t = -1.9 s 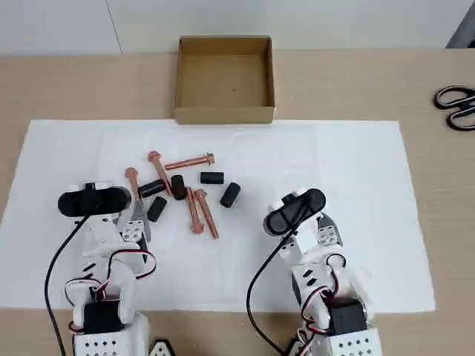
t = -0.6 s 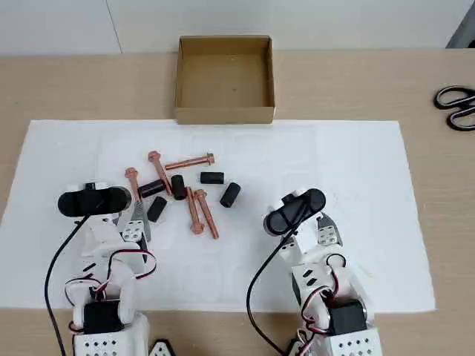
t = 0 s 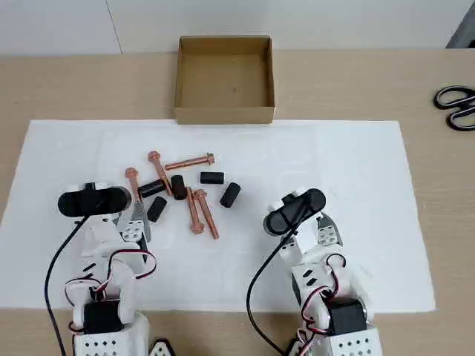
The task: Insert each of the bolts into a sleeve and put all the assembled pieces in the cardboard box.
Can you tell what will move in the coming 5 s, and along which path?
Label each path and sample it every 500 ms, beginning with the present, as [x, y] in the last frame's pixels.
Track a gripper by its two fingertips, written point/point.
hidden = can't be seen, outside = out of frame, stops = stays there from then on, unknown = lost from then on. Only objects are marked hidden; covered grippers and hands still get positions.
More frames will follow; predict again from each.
black sleeve: [230, 194] [230, 194] [230, 194] [230, 194] [230, 194] [230, 194] [230, 194] [230, 194] [230, 194] [234, 196] [239, 200]
left gripper: [134, 200]/[140, 200] [134, 200]/[140, 200] [134, 200]/[140, 200] [134, 200]/[140, 200] [129, 202]/[135, 202] [124, 205]/[131, 205] [113, 186]/[119, 186] [108, 173]/[114, 172] [108, 171]/[114, 171] [108, 173]/[115, 173] [114, 170]/[137, 165]
right gripper: [302, 206]/[308, 203] [302, 206]/[308, 203] [296, 213]/[309, 206] [291, 220]/[311, 209] [259, 208]/[284, 201] [226, 195]/[256, 193] [221, 190]/[251, 194] [218, 186]/[245, 195] [220, 187]/[243, 197] [226, 190]/[243, 197] [230, 198]/[248, 198]

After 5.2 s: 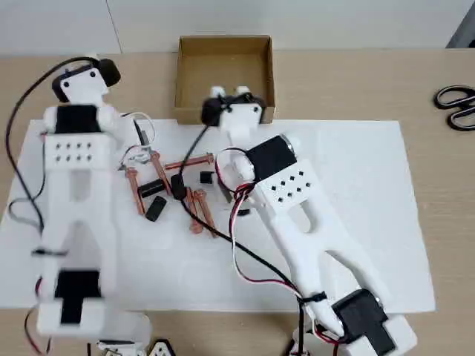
black sleeve: [241, 202] [272, 200] [285, 199] [285, 200] [285, 200] [285, 200] [266, 180] [243, 155] [253, 149] [262, 158] [270, 167]
copper bolt: [136, 191] [136, 191] [136, 191] [136, 191] [132, 189] [126, 185] [112, 175] [97, 162] [105, 145] [164, 141] [222, 137]
left gripper: [117, 169]/[146, 161] [121, 178]/[143, 173] [124, 182]/[143, 178] [124, 182]/[144, 179] [122, 181]/[139, 178] [119, 179]/[131, 177] [104, 166]/[116, 164] [87, 150]/[101, 148] [93, 132]/[107, 131] [151, 127]/[165, 128] [209, 121]/[223, 124]
right gripper: [232, 201]/[250, 199] [263, 197]/[281, 198] [275, 196]/[294, 198] [275, 197]/[294, 199] [275, 197]/[294, 199] [275, 197]/[294, 199] [256, 178]/[276, 178] [233, 155]/[253, 153] [243, 149]/[263, 144] [251, 157]/[271, 150] [259, 165]/[278, 156]

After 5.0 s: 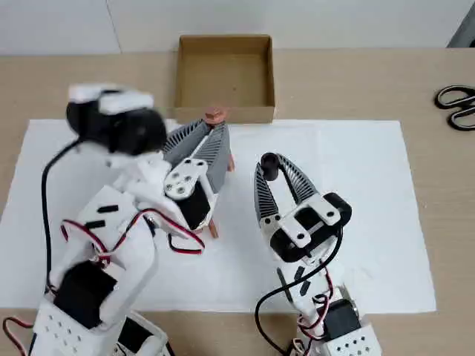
black sleeve: [270, 167] [268, 169] [262, 177] [263, 177] hidden [262, 178] [261, 177] [261, 176] hidden [266, 191] [287, 138]
copper bolt: [222, 137] [241, 132] [257, 135] [261, 142] [264, 145] [261, 144] [260, 156] [261, 170] [262, 183] [266, 187] hidden
left gripper: [209, 121]/[223, 124] [224, 119]/[242, 124] [244, 120]/[259, 124] [252, 127]/[267, 131] [257, 129]/[272, 134] [253, 128]/[269, 133] [251, 143]/[276, 151] [240, 149]/[285, 165] [199, 151]/[237, 165] [115, 167]/[123, 167] [113, 172]/[119, 172]
right gripper: [259, 165]/[278, 156] [257, 167]/[276, 158] [251, 176]/[269, 165] [251, 176]/[269, 165] [251, 176]/[269, 165] [251, 176]/[269, 165] [250, 177]/[269, 166] [251, 177]/[269, 165] [252, 179]/[271, 168] [254, 185]/[274, 176] [277, 163]/[296, 154]

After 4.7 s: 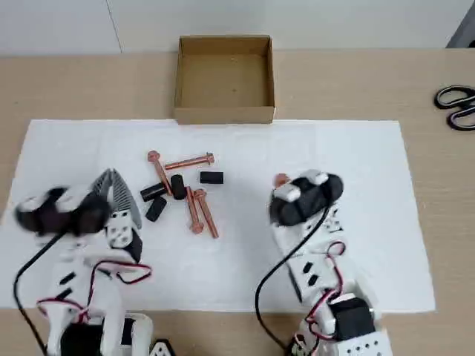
black sleeve: hidden [287, 138] hidden hidden [235, 71] hidden hidden [255, 71] stops
copper bolt: [283, 193] hidden [259, 78] hidden [235, 71] [237, 72] [239, 73] [255, 72] stops
left gripper: [108, 169]/[114, 169] [116, 174]/[122, 174] [121, 178]/[127, 178] [124, 181]/[130, 181] [124, 181]/[130, 181] [124, 181]/[130, 181] [124, 181]/[130, 181] [124, 181]/[130, 181] [74, 195]/[80, 193] [33, 213]/[38, 210] [25, 217]/[30, 214]
right gripper: [272, 195]/[292, 186] [280, 141]/[298, 133] [251, 82]/[268, 73] [235, 76]/[249, 65] [228, 73]/[241, 62] [228, 75]/[244, 62] [228, 76]/[246, 62] [227, 92]/[250, 75] [205, 120]/[226, 102] [202, 169]/[218, 148] [215, 188]/[224, 168]

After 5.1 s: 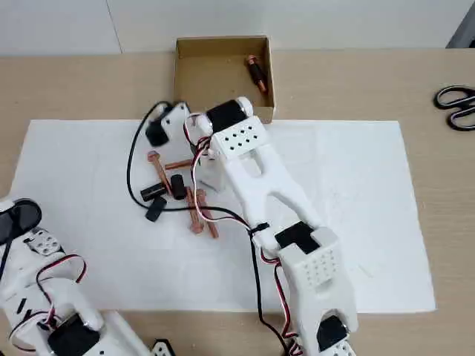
left gripper: [25, 217]/[30, 214] [25, 217]/[30, 214] [28, 219]/[33, 215] [28, 219]/[33, 215] [28, 219]/[33, 215] [55, 207]/[61, 204] [82, 194]/[88, 193] [109, 180]/[124, 176] [136, 166]/[160, 159] [140, 164]/[162, 158] [144, 162]/[165, 157]
right gripper: [218, 191]/[226, 170] [221, 194]/[225, 170] [213, 188]/[215, 168] [213, 192]/[215, 171] [214, 190]/[215, 174] [230, 191]/[234, 175] [247, 193]/[252, 177] [274, 199]/[286, 187] [301, 205]/[320, 197] [303, 203]/[323, 197] [306, 202]/[326, 197]

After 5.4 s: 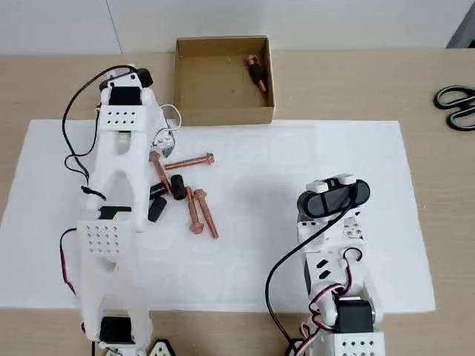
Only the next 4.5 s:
black sleeve: hidden hidden hidden hidden hidden [294, 182] [279, 164] [261, 170] [261, 169] [249, 175]
copper bolt: [161, 173] [161, 173] [160, 173] [159, 169] [150, 143] [139, 120] [138, 113] [208, 129] [238, 148] [239, 151]
left gripper: [147, 160]/[167, 156] [146, 164]/[164, 160] [151, 168]/[164, 165] [152, 162]/[163, 159] [143, 133]/[154, 131] [130, 108]/[143, 106] [124, 100]/[142, 100] [188, 115]/[212, 119] [220, 135]/[242, 141] [225, 136]/[247, 144]
right gripper: [309, 201]/[328, 197] [309, 201]/[328, 197] [309, 201]/[328, 197] [306, 200]/[326, 195] [295, 195]/[315, 189] [283, 186]/[304, 179] [267, 165]/[288, 157] [249, 171]/[269, 160] [249, 171]/[269, 160] [238, 175]/[256, 164]

